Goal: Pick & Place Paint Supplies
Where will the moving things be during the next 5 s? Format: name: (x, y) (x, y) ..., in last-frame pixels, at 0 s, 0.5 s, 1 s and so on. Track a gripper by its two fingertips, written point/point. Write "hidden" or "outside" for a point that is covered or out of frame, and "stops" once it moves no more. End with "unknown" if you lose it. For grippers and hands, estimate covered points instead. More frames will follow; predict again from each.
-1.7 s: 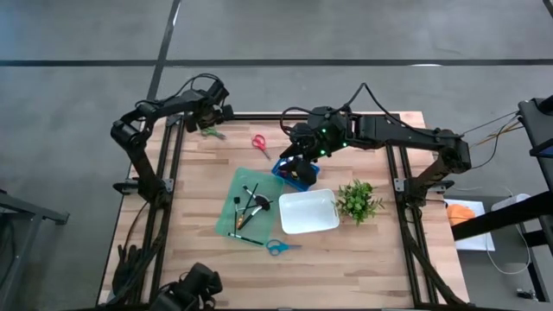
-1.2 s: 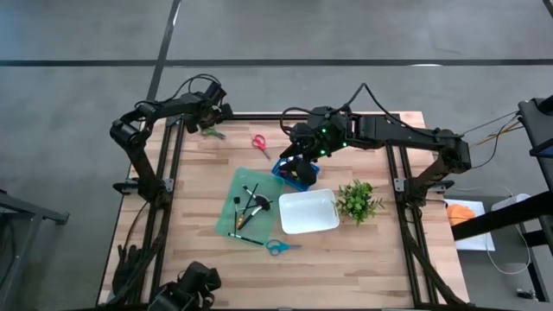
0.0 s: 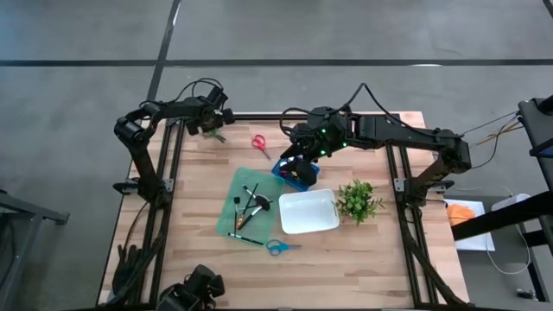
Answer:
green-handled scissors: (214, 134) (217, 133) (225, 137) (252, 155) (275, 172) (284, 186) (293, 199) (300, 210) (304, 216) stops
robot's left gripper: (214, 129)/(217, 128) (217, 131)/(217, 131) (229, 124)/(229, 124) (260, 136)/(261, 136) (293, 174)/(293, 174) (312, 204)/(312, 204) (306, 210)/(306, 210) (305, 212)/(305, 212) (305, 208)/(305, 214) (287, 141)/(291, 146) (253, 119)/(258, 119)
robot's right gripper: (281, 169)/(281, 158) (281, 169)/(281, 158) (281, 168)/(281, 157) (297, 132)/(299, 121) (302, 128)/(305, 116) stops

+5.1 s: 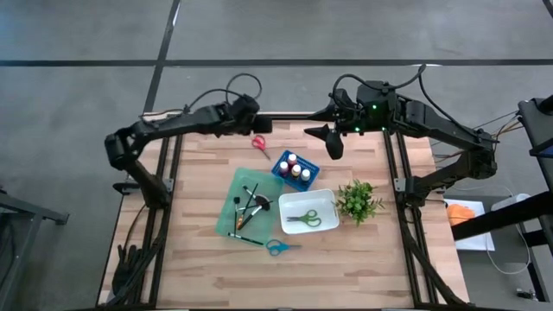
pink-handled scissors: (261, 146) (261, 146) (261, 146) (261, 146) (261, 146) (261, 146) (260, 147) (263, 149) (279, 146) (294, 180) (304, 204)
robot's left gripper: (255, 125)/(261, 125) (262, 138)/(267, 138) (264, 143)/(269, 144) (265, 142)/(270, 142) (264, 140)/(269, 140) (263, 142)/(268, 143) (262, 145)/(262, 145) (268, 145)/(268, 145) (281, 141)/(281, 141) (294, 189)/(294, 189) (307, 209)/(307, 209)

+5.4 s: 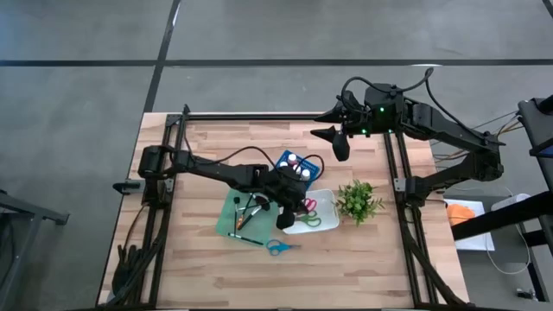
pink-handled scissors: (305, 206) (306, 216) (307, 225) stops
robot's left gripper: (307, 212)/(307, 212) (307, 211)/(307, 214) (287, 224)/(285, 227) (285, 205)/(284, 209) (279, 228)/(279, 232) (278, 255)/(278, 259) (276, 259)/(276, 262) (278, 253)/(278, 256) (279, 250)/(279, 253) (282, 247)/(282, 250) (286, 245)/(287, 248)
robot's right gripper: (311, 132)/(314, 121) (311, 132)/(313, 120) (311, 132)/(313, 120) (311, 134)/(313, 123) (313, 151)/(314, 138) (330, 153)/(330, 140) (345, 158)/(345, 146) (354, 153)/(353, 142) (360, 149)/(358, 137) stops

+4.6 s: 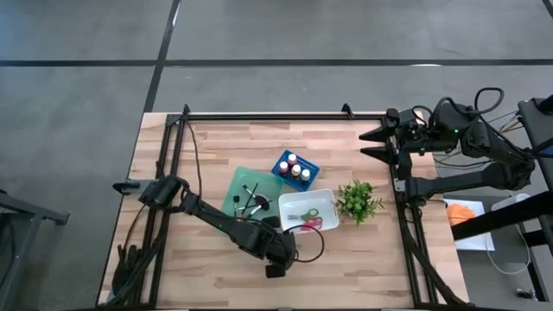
robot's left gripper: (282, 245)/(283, 249) (286, 246)/(287, 249) (287, 246)/(287, 249) (289, 260)/(289, 263) (289, 252)/(289, 255) (265, 275)/(265, 277) (253, 256)/(253, 257) (259, 249)/(259, 250) (285, 258)/(285, 259) (315, 248)/(315, 249) (327, 251)/(327, 252)

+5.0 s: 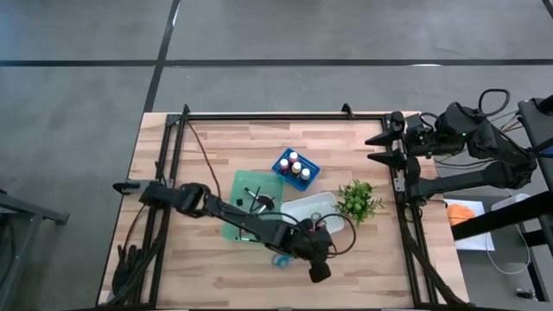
robot's left gripper: (327, 251)/(327, 252) (325, 242)/(325, 242) (326, 241)/(326, 241) (323, 236)/(323, 236) (325, 231)/(325, 231) (319, 238)/(319, 238) (280, 280)/(280, 288) (280, 268)/(280, 276) (281, 273)/(280, 281) (284, 267)/(283, 275) (286, 266)/(286, 273)

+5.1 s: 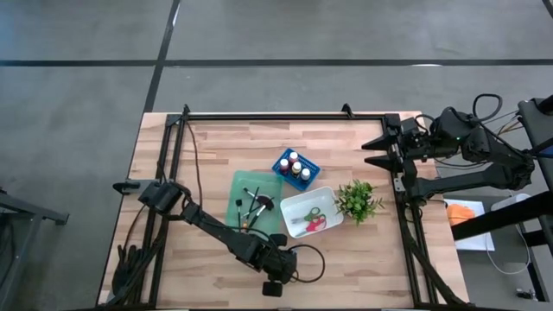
blue-handled scissors: hidden hidden hidden (285, 256) (285, 256) (285, 256) (285, 256) (285, 256) (286, 256) (290, 265) (302, 293)
robot's left gripper: (286, 266)/(285, 273) (287, 267)/(286, 274) (299, 259)/(298, 267) (249, 210)/(253, 218) (220, 197)/(224, 204) (215, 192)/(219, 200) (217, 194)/(220, 202) (218, 196)/(222, 204) (220, 198)/(223, 205) stops
robot's right gripper: (363, 160)/(360, 149) (363, 160)/(360, 149) (362, 165)/(359, 153) (329, 227)/(321, 215) (310, 267)/(311, 252) (282, 288)/(285, 274) (278, 281)/(283, 269) (279, 276)/(283, 264) (280, 274)/(284, 264) (286, 281)/(286, 280) (299, 303)/(299, 302)

